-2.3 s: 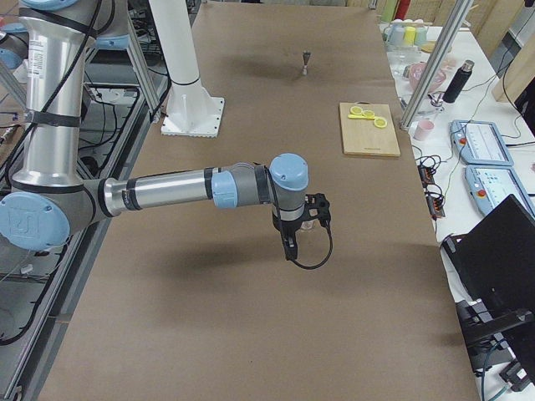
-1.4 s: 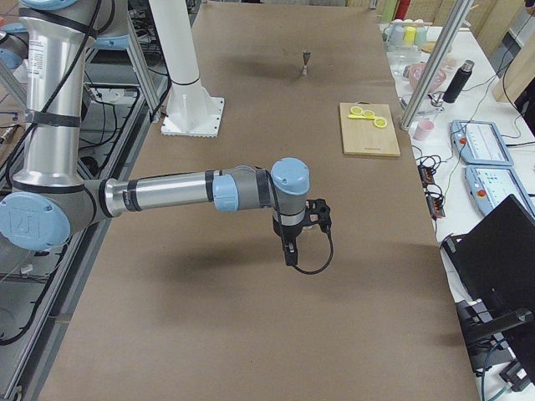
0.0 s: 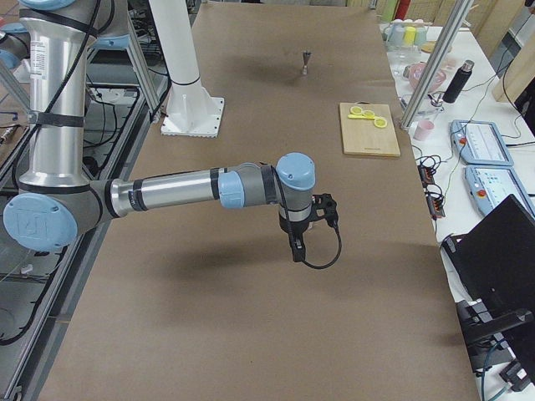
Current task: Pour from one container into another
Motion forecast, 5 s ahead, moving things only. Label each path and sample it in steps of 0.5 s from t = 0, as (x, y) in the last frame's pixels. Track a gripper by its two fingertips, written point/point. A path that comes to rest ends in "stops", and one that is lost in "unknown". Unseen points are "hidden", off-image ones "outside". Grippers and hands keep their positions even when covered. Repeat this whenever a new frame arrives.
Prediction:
robot's left gripper: outside outside outside outside/(320, 4) (316, 6)/(322, 14) (318, 9)/(325, 16) (319, 17)/(326, 24) (316, 28)/(322, 37) (311, 41)/(316, 49) (309, 44)/(314, 52) (308, 49)/(313, 58)
robot's right gripper: (289, 234)/(295, 260) (294, 227)/(301, 253) (296, 214)/(306, 239) (291, 202)/(303, 225) (293, 205)/(307, 226) (290, 215)/(304, 235) (292, 215)/(307, 235) (295, 207)/(311, 225) (294, 202)/(311, 218) (294, 210)/(310, 226) (296, 212)/(313, 229)

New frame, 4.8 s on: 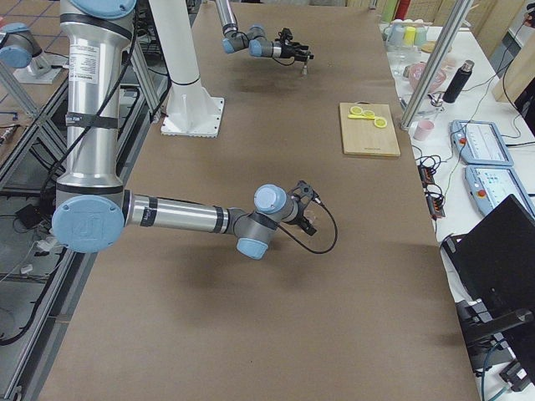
robot's left gripper: (308, 48)/(313, 56) (308, 52)/(313, 61) (307, 56)/(312, 64) (306, 57)/(311, 65) (307, 59)/(310, 65) (307, 61)/(309, 66) (308, 62)/(309, 65) (308, 62)/(309, 64) (309, 60)/(309, 62) stops

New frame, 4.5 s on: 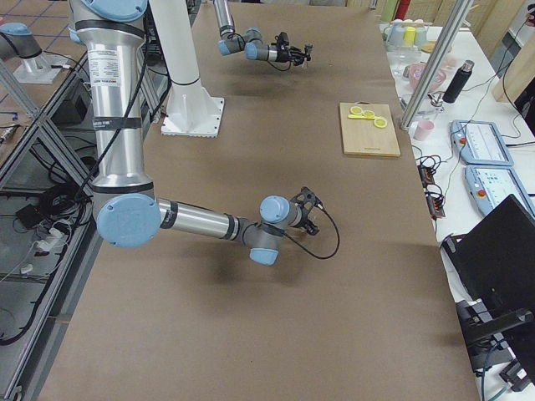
small clear glass cup: (307, 221) (307, 221) (308, 219) (310, 214) (313, 208) (315, 201) (321, 174) (325, 149) (319, 139) (312, 129) (305, 120)
steel jigger: (307, 56) (306, 58) (305, 60) (302, 66) (299, 73) (297, 80) (297, 88) (298, 96) hidden hidden hidden
robot's left gripper: (309, 57)/(310, 59) (309, 57)/(310, 59) (308, 61)/(308, 64) (308, 65)/(308, 68) (305, 74)/(304, 76) (301, 82)/(300, 84) (300, 92)/(297, 95) (302, 103)/(298, 105) (300, 109)/(296, 111) (299, 113)/(294, 115) (298, 114)/(294, 115)
robot's right gripper: (303, 214)/(316, 228) (303, 215)/(315, 228) (303, 217)/(314, 229) (304, 218)/(313, 227) (304, 216)/(312, 224) (309, 202)/(318, 210) (321, 165)/(331, 172) (321, 147)/(331, 153) (308, 132)/(318, 138) (302, 125)/(312, 130) (299, 117)/(308, 122)

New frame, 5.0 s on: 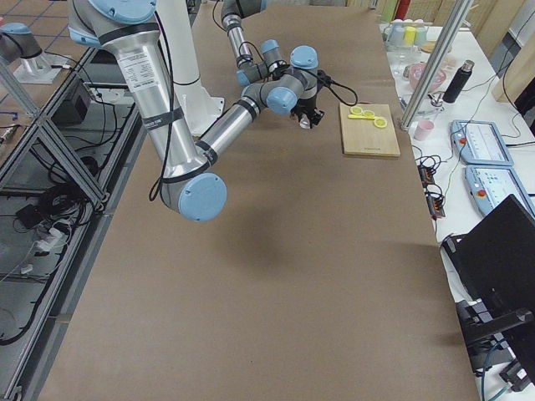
small clear glass cup: (306, 120) (300, 115) (294, 109) (290, 106) (288, 105) (287, 104) stops
robot's right gripper: (299, 118)/(309, 123) (293, 113)/(302, 118) (287, 110)/(297, 115) (284, 112)/(294, 116) (281, 111)/(291, 116) (282, 111)/(292, 115) (282, 110)/(292, 114) stops

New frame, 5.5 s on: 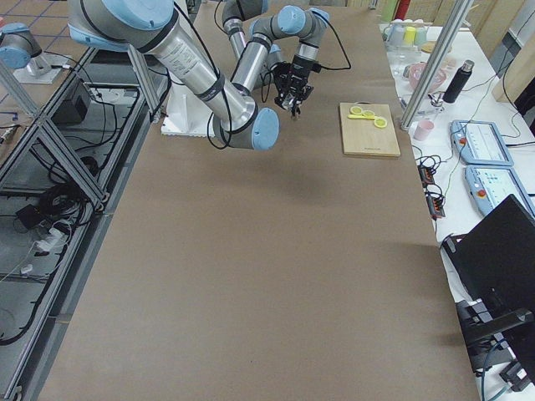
small clear glass cup: (288, 99) (290, 101) (296, 105) (305, 119) (310, 133) (314, 146) (318, 166) (322, 187) (323, 212) (322, 218) (319, 218)
steel jigger: (296, 109) (296, 109) (296, 109) (296, 109) (297, 105) (298, 100) (299, 91) (300, 82) (302, 73) (306, 67) (311, 62)
robot's left gripper: (299, 114)/(295, 115) (299, 114)/(295, 115) (299, 113)/(295, 115) (299, 112)/(295, 113) (301, 108)/(296, 109) (303, 101)/(299, 103) (303, 90)/(299, 92) (305, 85)/(301, 87) (307, 75)/(304, 77) (311, 69)/(308, 71) (316, 62)/(314, 65)
robot's right gripper: (282, 106)/(292, 110) (282, 107)/(293, 111) (289, 111)/(300, 115) (298, 121)/(308, 125) (306, 135)/(317, 140) (310, 152)/(320, 158) (315, 168)/(325, 175) (319, 189)/(327, 198) (319, 214)/(327, 224) (321, 225)/(328, 235) (316, 220)/(325, 229)

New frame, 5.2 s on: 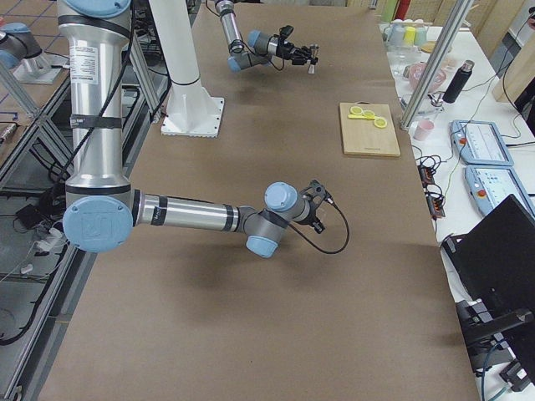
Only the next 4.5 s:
robot's right gripper: (314, 218)/(323, 227) (311, 218)/(320, 226) (310, 220)/(318, 228) (308, 221)/(317, 230) (308, 221)/(316, 229) (308, 220)/(316, 228) (307, 221)/(316, 229) (307, 221)/(316, 229) (302, 217)/(318, 232) (301, 216)/(317, 232)

